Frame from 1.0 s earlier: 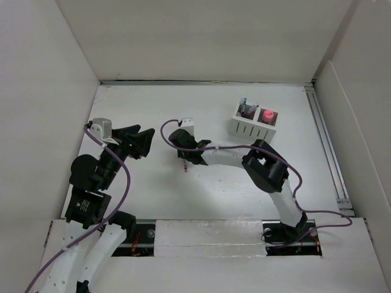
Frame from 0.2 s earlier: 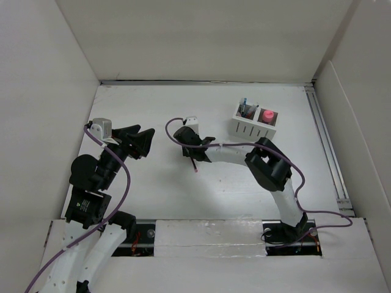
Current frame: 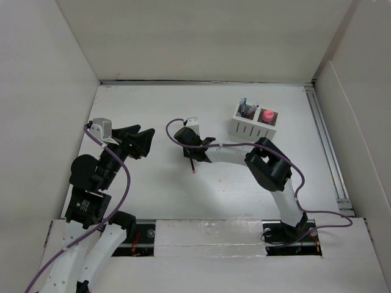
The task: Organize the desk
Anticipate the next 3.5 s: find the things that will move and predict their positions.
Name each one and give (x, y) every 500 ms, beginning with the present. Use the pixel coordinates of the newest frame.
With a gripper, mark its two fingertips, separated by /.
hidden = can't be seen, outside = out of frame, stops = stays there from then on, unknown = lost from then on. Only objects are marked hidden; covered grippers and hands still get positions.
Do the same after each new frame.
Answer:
red pen: (191, 160) (194, 162) (238, 108) hidden hidden hidden (246, 111) (246, 111)
robot's left gripper: (140, 125)/(153, 128) (140, 125)/(153, 128) (140, 125)/(153, 128) (140, 125)/(153, 128) (140, 125)/(154, 128) (140, 124)/(155, 128) (140, 124)/(163, 132) (139, 124)/(162, 131)
robot's right gripper: (189, 150)/(191, 149) (191, 151)/(193, 151) (237, 94)/(239, 95) (263, 94)/(264, 95) (249, 97)/(255, 99) (238, 90)/(241, 91) (182, 144)/(182, 144) (168, 187)/(172, 181)

